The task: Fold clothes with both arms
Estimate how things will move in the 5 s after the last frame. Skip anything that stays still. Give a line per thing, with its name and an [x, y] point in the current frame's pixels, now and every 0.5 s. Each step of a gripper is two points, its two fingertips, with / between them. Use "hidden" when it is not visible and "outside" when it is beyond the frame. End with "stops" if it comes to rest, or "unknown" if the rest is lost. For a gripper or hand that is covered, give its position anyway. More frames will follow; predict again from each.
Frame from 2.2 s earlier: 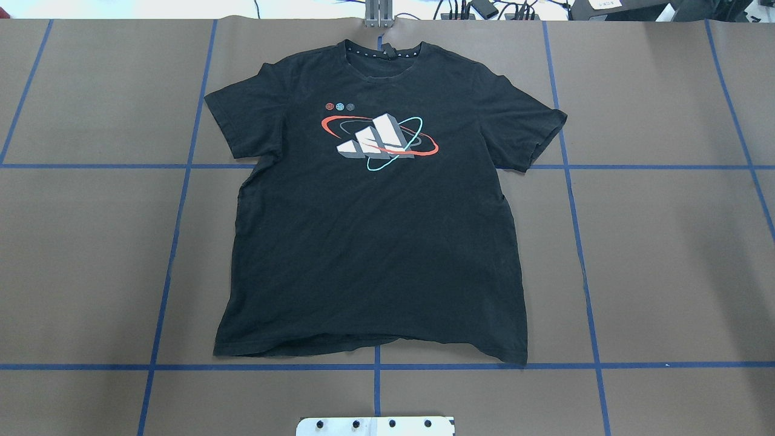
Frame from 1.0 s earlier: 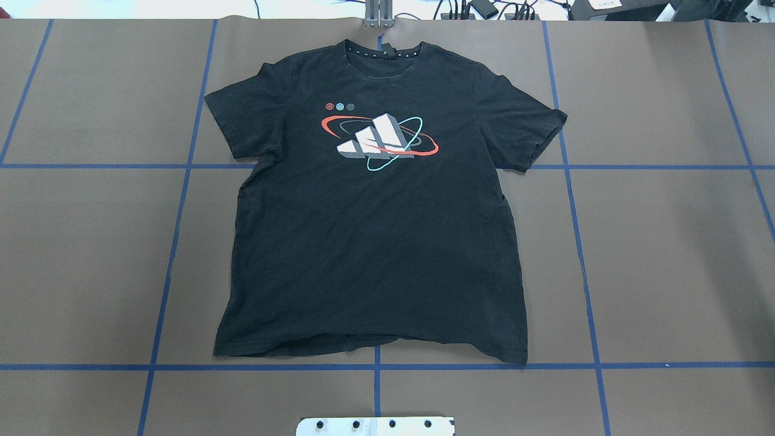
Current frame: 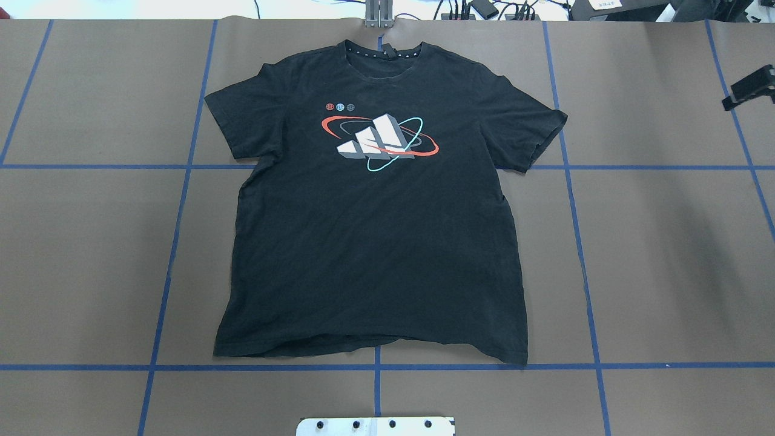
robot's left gripper: outside outside outside outside outside/[2, 66] stops
robot's right gripper: [727, 106]/[771, 99] [640, 95]/[681, 95] [568, 94]/[606, 95] [550, 105]/[583, 104] [552, 112]/[570, 112] [552, 115]/[570, 115] [554, 113]/[562, 113] [556, 109]/[556, 109] [524, 87]/[525, 87] [469, 72]/[470, 72] [435, 80]/[436, 80]

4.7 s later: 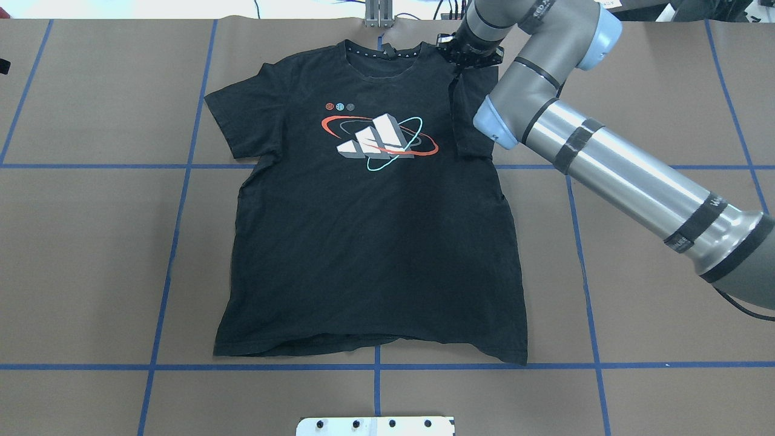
robot's left gripper: outside/[7, 68] outside/[8, 67] outside/[8, 67] outside/[31, 73] [78, 63]/[114, 73] [138, 60]/[176, 63] [176, 72]/[213, 72] [184, 77]/[219, 77] [191, 77]/[224, 79] [197, 80]/[224, 82] [199, 90]/[223, 93]
robot's right gripper: [456, 70]/[456, 70] [428, 88]/[428, 89] [421, 94]/[422, 94] [401, 84]/[435, 92] [421, 77]/[465, 80] [514, 93]/[560, 91] [560, 104]/[605, 99] stops

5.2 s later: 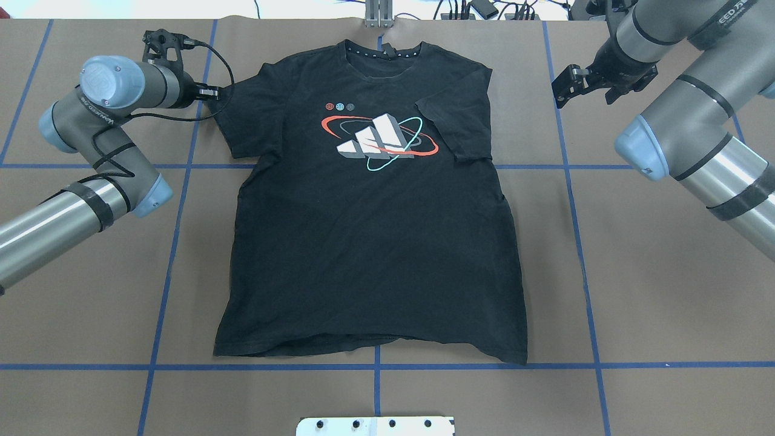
robot's left gripper: [200, 91]/[222, 94] [204, 92]/[220, 94] [209, 92]/[216, 93] [215, 90]/[215, 90] [234, 78]/[234, 78] [296, 85]/[296, 84] [337, 102]/[337, 102] [342, 105]/[343, 105] [325, 104]/[357, 96] [281, 131]/[321, 128] [228, 174]/[268, 173]
robot's right gripper: [558, 105]/[604, 100] [557, 105]/[603, 101] [557, 106]/[603, 102] [557, 105]/[602, 101] [556, 105]/[602, 101] [556, 105]/[602, 101] [557, 105]/[602, 102] [557, 106]/[603, 102] [556, 106]/[601, 102] [542, 122]/[589, 123] [537, 194]/[586, 198]

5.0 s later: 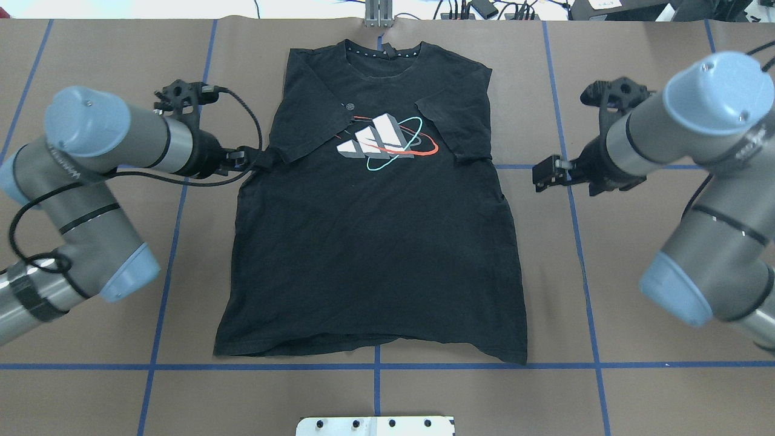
robot's left gripper: [232, 170]/[272, 168] [203, 238]/[243, 239] [200, 301]/[237, 303] [205, 330]/[239, 332] [212, 337]/[239, 338] [213, 338]/[238, 340] [222, 341]/[235, 342] [223, 343]/[234, 344] [228, 346]/[229, 346] [231, 350]/[232, 350] [235, 351]/[235, 351]
robot's right gripper: [538, 187]/[587, 191] [539, 264]/[588, 268] [533, 293]/[582, 296] [531, 294]/[580, 297] [530, 293]/[579, 297] [530, 293]/[579, 297] [530, 293]/[579, 297] [530, 293]/[579, 297] [528, 293]/[577, 297] [519, 291]/[567, 299] [510, 299]/[557, 306]

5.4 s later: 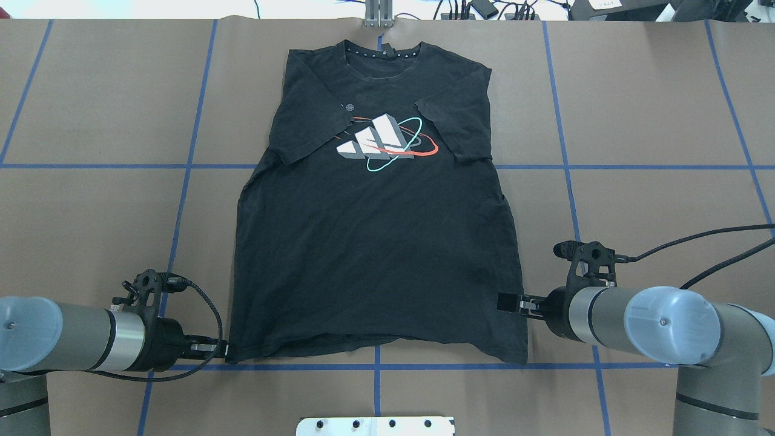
black printed T-shirt: [378, 208] [378, 208] [378, 208] [378, 208] [378, 208] [378, 208] [378, 208] [377, 213] [375, 227] [373, 267] [371, 293]
robot's left gripper: [235, 350]/[236, 350] [236, 349]/[236, 349] [237, 346]/[237, 346] [236, 346]/[236, 346] [236, 346]/[236, 346] [236, 346]/[236, 346] [236, 346]/[237, 346] [236, 345]/[237, 346] [226, 358]/[227, 358] [201, 400]/[202, 400] [166, 435]/[167, 435]
robot's right gripper: [501, 303]/[545, 311] [501, 324]/[539, 334] [511, 347]/[545, 355] [511, 358]/[535, 364] [518, 362]/[526, 364] [518, 364]/[531, 367] [519, 367]/[527, 369] [524, 367]/[524, 367] [534, 378]/[534, 378] outside outside

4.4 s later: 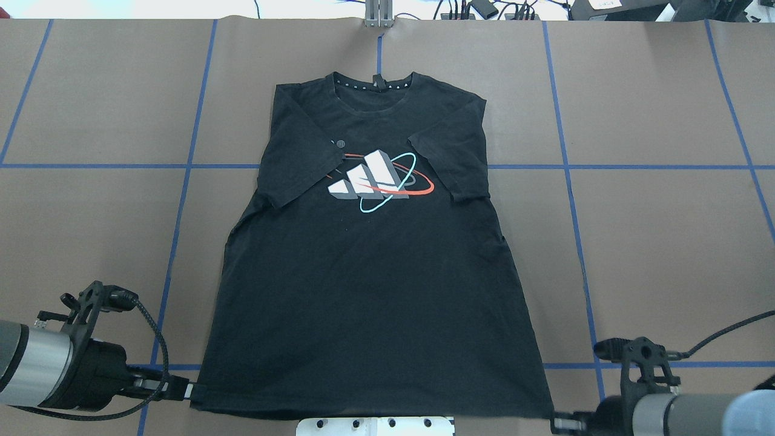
black printed T-shirt: [374, 259] [371, 294] [373, 288] [375, 255] [378, 229] [382, 216] [379, 208] [377, 201] stops
robot's left gripper: [205, 391]/[206, 391] [165, 434]/[166, 434] [201, 389]/[202, 389] [231, 273]/[231, 273] [229, 196]/[230, 195] [246, 150]/[247, 150] [249, 126]/[250, 126] [252, 113]/[253, 112] [255, 104]/[256, 103] [263, 108]/[263, 108] [263, 109]/[263, 109]
robot's right gripper: [552, 422]/[552, 422] outside [558, 400]/[558, 400] [539, 307]/[539, 307] [560, 252]/[560, 252] [544, 207]/[544, 207] [528, 166]/[528, 166] [521, 143]/[521, 143] stops

